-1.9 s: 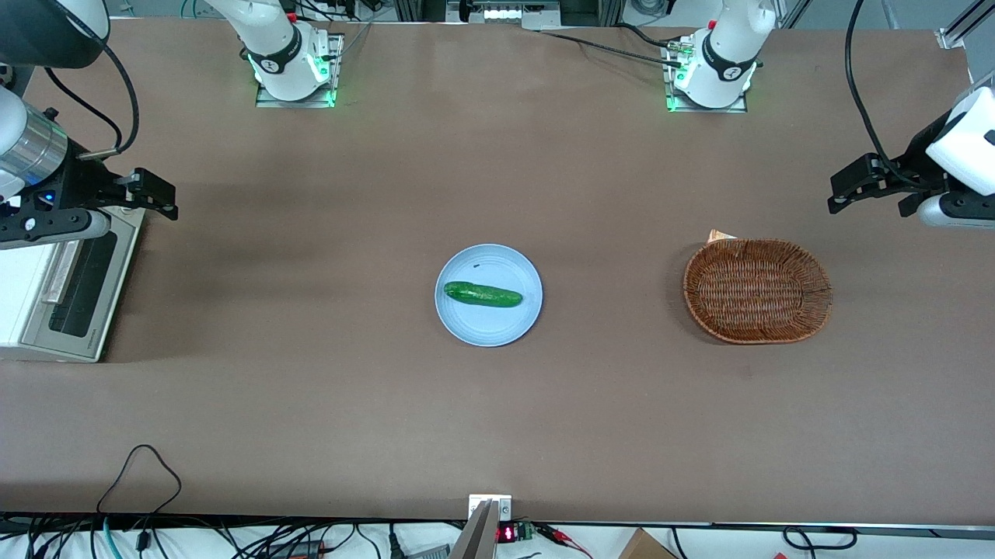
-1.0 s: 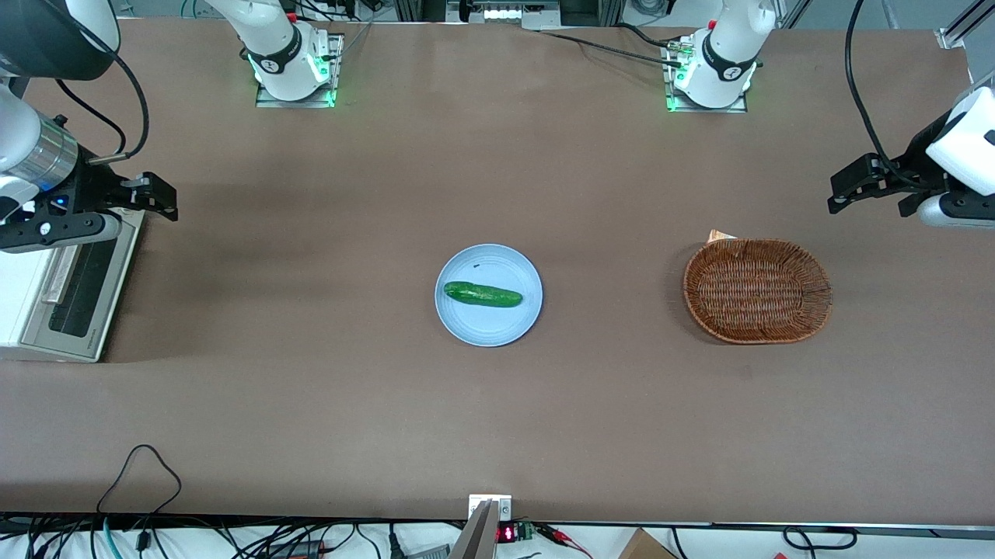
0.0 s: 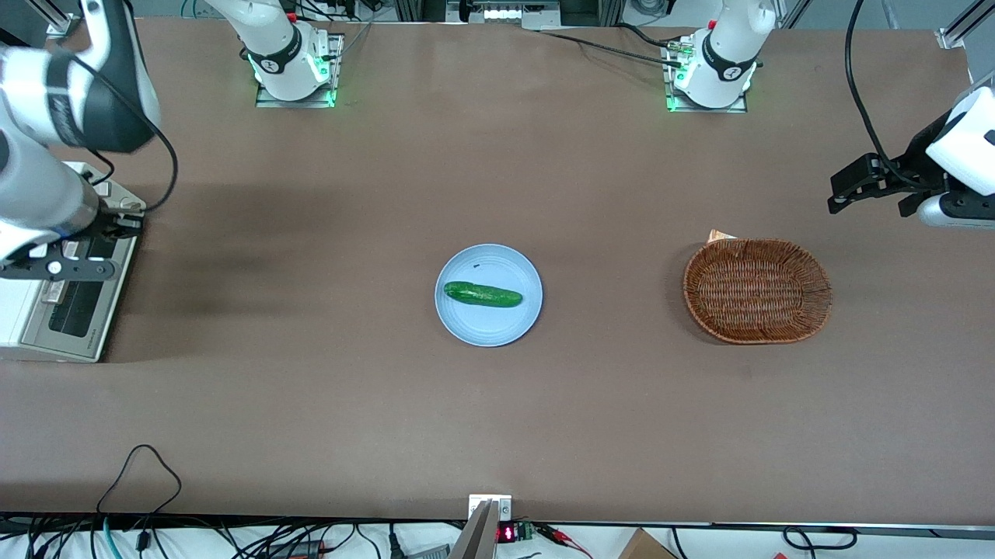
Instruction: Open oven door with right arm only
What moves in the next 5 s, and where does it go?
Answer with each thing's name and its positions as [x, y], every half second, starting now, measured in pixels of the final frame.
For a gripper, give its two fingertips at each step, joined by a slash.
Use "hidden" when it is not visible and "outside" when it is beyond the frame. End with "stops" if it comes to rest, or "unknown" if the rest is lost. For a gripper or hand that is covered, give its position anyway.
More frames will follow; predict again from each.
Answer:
oven door with glass window: [82, 286] [82, 286] [82, 286] [82, 286] [82, 286] [82, 286] [84, 286] [88, 286] [96, 286] [106, 287] [117, 288]
left gripper: [135, 234]/[138, 225] [100, 259]/[102, 251] [87, 267]/[89, 260] [80, 272]/[81, 265] [74, 275]/[74, 269] [74, 277]/[74, 271] [78, 279]/[78, 272] [89, 280]/[89, 274] [106, 282]/[106, 276] [126, 286]/[126, 279] [147, 289]/[147, 283]

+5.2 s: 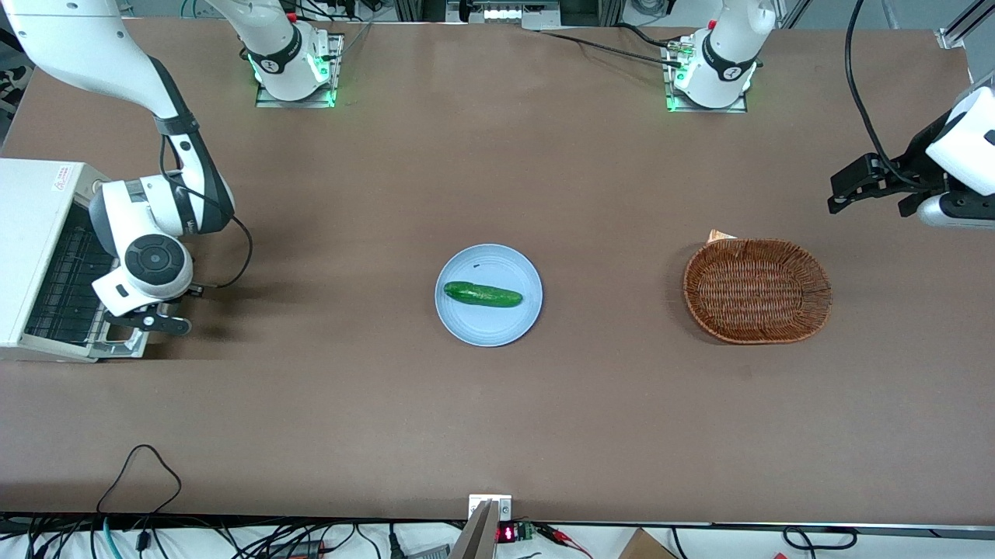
oven door with glass window: [121, 289] [132, 291] [139, 292] [144, 294] stops
left gripper: [155, 290]/[155, 284] [173, 295]/[173, 288] [188, 297]/[188, 291] [201, 299]/[201, 293] [213, 301]/[213, 294] [221, 298]/[224, 289] [213, 272]/[221, 261] [202, 230]/[207, 218] [203, 224]/[207, 212] [203, 218]/[207, 206] [204, 214]/[207, 203]

